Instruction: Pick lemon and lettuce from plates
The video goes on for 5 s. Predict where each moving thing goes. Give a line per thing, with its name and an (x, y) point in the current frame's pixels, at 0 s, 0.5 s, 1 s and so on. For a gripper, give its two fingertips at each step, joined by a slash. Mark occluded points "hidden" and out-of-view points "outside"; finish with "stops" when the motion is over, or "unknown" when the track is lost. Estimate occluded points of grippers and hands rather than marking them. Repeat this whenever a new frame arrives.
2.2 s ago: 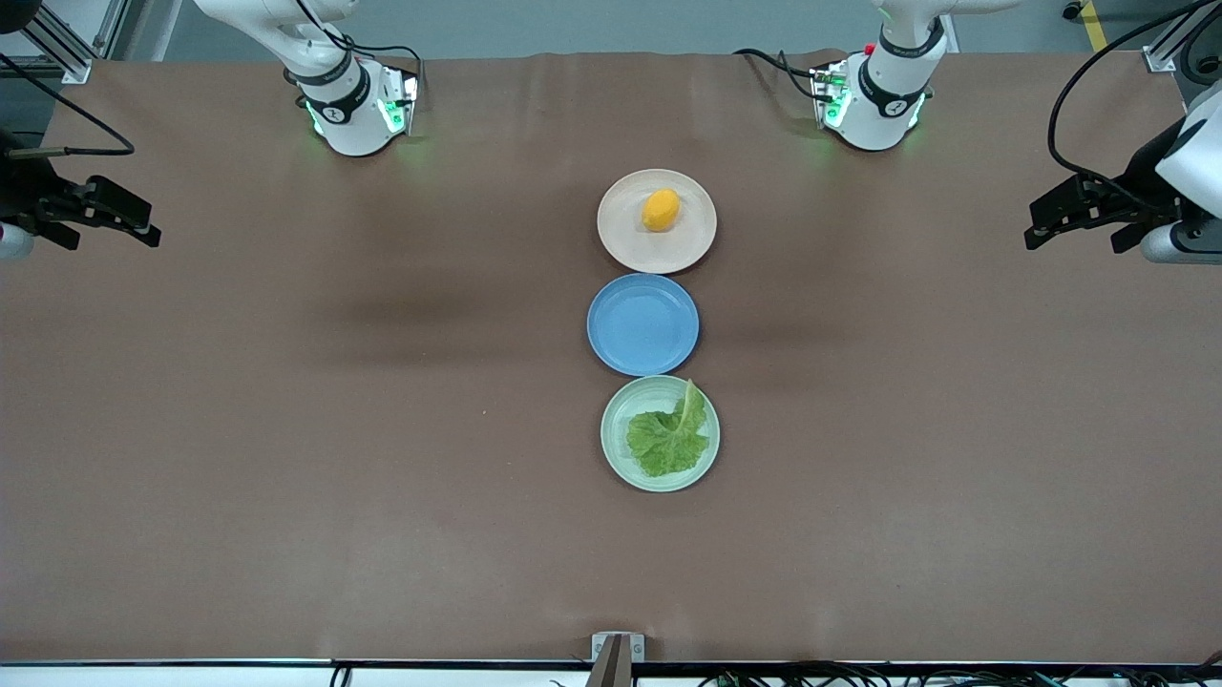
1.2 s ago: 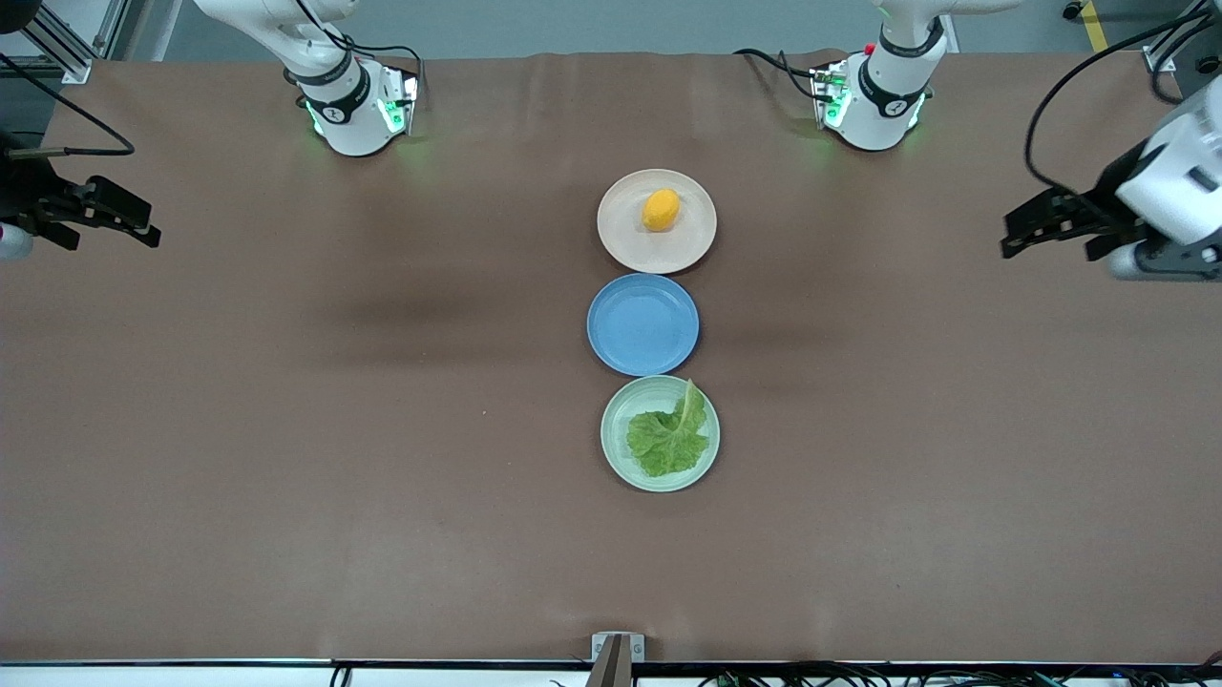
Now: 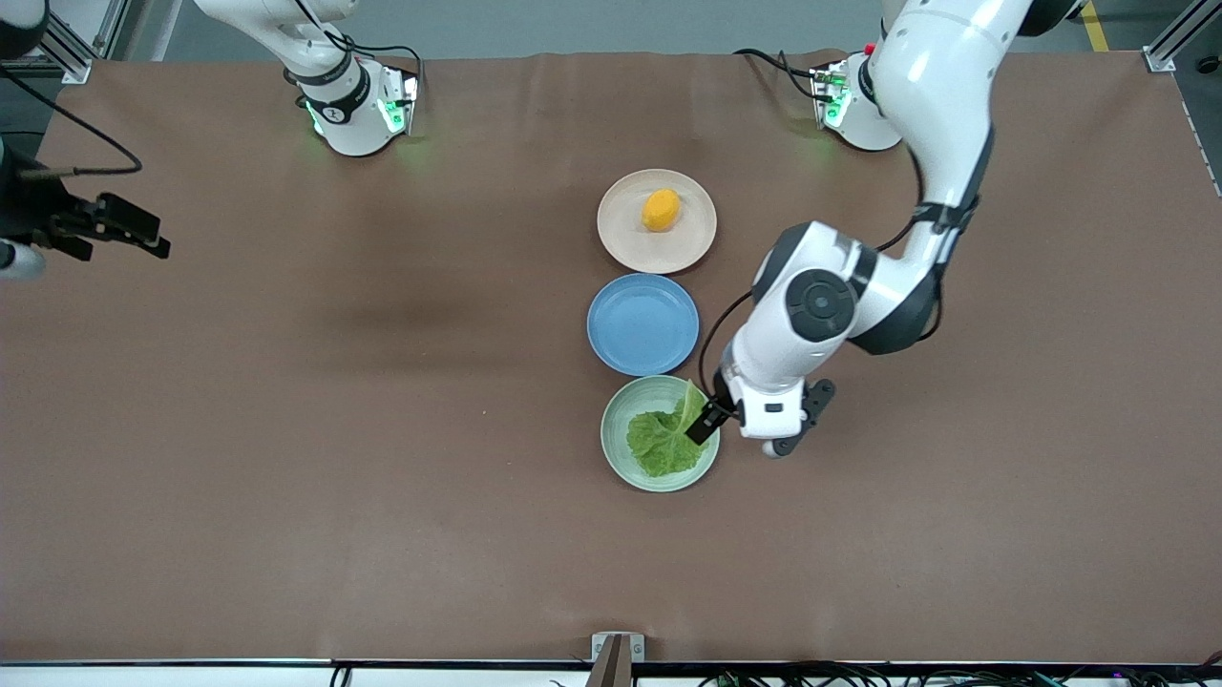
yellow lemon: (661, 210) (661, 210) (661, 210) (661, 210) (661, 210) (661, 210) (661, 210) (661, 210) (659, 212) (659, 223) (589, 275)
green lettuce leaf: (670, 435) (670, 435) (670, 435) (670, 435) (670, 435) (670, 435) (670, 435) (673, 435) (712, 438) (818, 416) (866, 377)
robot's left gripper: (696, 433)/(730, 392) (658, 443)/(682, 400) (653, 456)/(671, 411) (641, 447)/(660, 405) (643, 445)/(661, 406) (647, 440)/(660, 411) (649, 431)/(655, 418) (649, 431)/(650, 428) (690, 431)/(691, 428) (797, 410)/(798, 407) (848, 370)/(848, 367)
robot's right gripper: (93, 254)/(165, 251) (113, 296)/(179, 297) (185, 311)/(247, 318) (367, 279)/(425, 298) (534, 217)/(586, 238) (615, 197)/(660, 215) (628, 199)/(668, 219) (637, 200)/(674, 222) (646, 203)/(677, 221) (651, 215)/(676, 230) (589, 272)/(619, 284)

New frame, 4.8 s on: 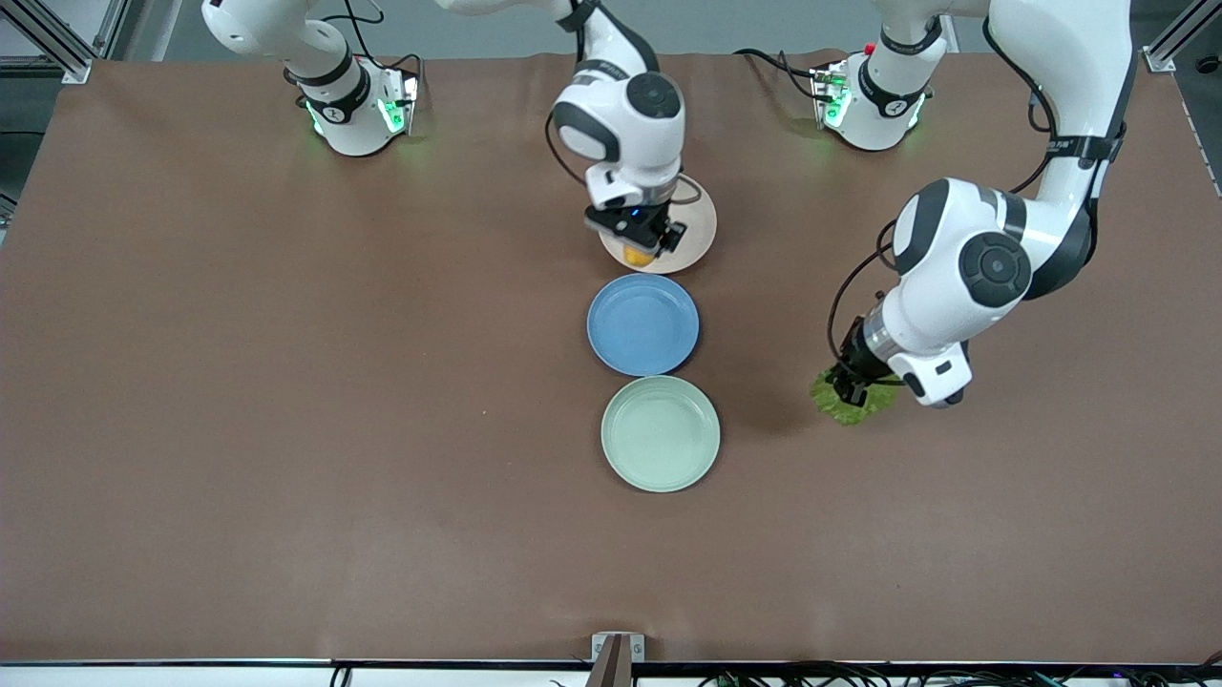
yellow lemon: (642, 246) (530, 307) (395, 346) (340, 360) (330, 371) (338, 374) (342, 368) (346, 357) (348, 347) stops
green lettuce leaf: (853, 387) (880, 366) (882, 355) stops
robot's left gripper: (831, 382)/(832, 379) (858, 362)/(859, 359) (862, 351)/(863, 348) (861, 346)/(862, 343) (864, 354)/(867, 340) (872, 388)/(880, 345) (876, 403)/(900, 367) (899, 362)/(952, 352) (953, 324)/(1015, 321) (1016, 278)/(1087, 273) (1074, 247)/(1155, 243)
robot's right gripper: (630, 238)/(658, 252) (515, 305)/(547, 314) (379, 338)/(412, 344) (304, 358)/(338, 358) (318, 363)/(351, 363) (325, 367)/(357, 366) (327, 362)/(359, 360) (330, 351)/(361, 349) (329, 343)/(365, 340) (297, 344)/(349, 340) (218, 339)/(278, 336)

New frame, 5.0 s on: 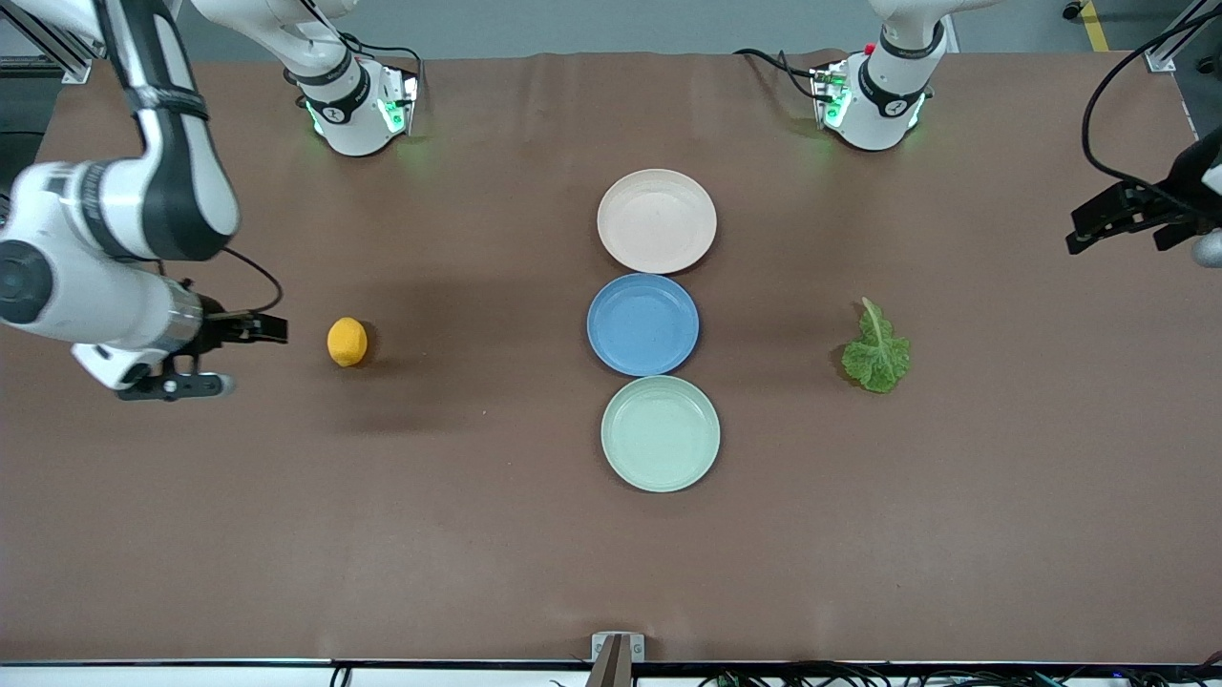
robot's right gripper: (222, 340)/(281, 337) (126, 332)/(196, 330) (88, 325)/(161, 325) (94, 310)/(166, 310) (86, 273)/(159, 272) (71, 248)/(147, 247) stops

